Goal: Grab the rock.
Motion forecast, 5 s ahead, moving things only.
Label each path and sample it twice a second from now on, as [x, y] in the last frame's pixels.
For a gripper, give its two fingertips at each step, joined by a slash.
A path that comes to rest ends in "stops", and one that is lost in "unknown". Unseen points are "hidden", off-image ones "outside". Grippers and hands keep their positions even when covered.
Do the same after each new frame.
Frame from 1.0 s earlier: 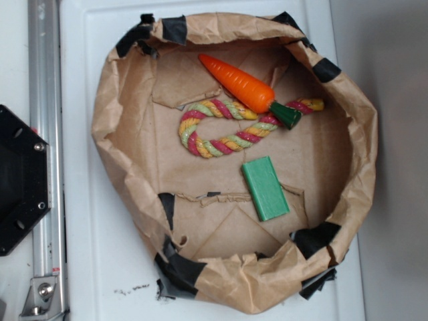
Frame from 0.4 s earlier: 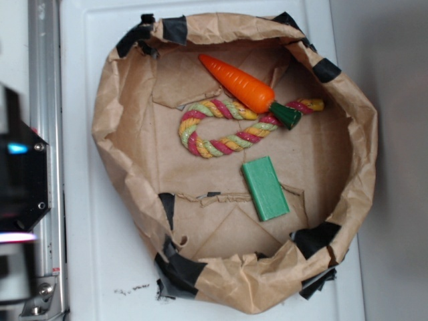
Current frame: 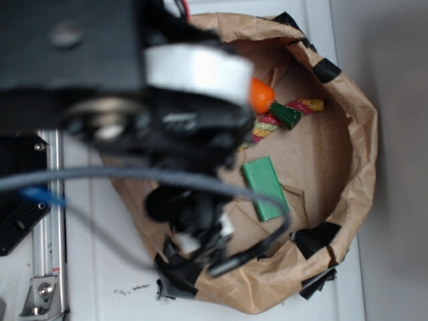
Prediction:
robot's right gripper: [160, 105]/[200, 180] [170, 106]/[237, 140] [184, 179]/[251, 195] [215, 185]/[278, 195] [224, 220]/[283, 225] [236, 258]/[281, 262] [230, 253]/[255, 256] [236, 176]/[254, 181] [223, 165]/[259, 173] [197, 212]/[255, 229] [189, 250]/[245, 268]

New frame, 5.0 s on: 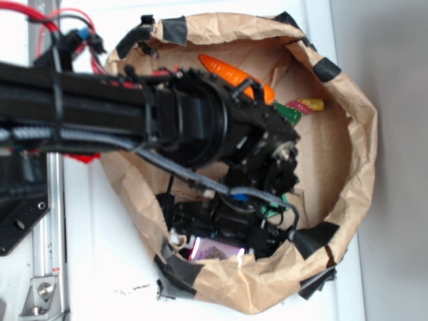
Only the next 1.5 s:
brown rock: [213, 257] [215, 252] [239, 206] [256, 147]
robot's right gripper: [189, 250]/[245, 268] [182, 255]/[228, 273] [221, 184]/[267, 210] [251, 105]/[286, 153]

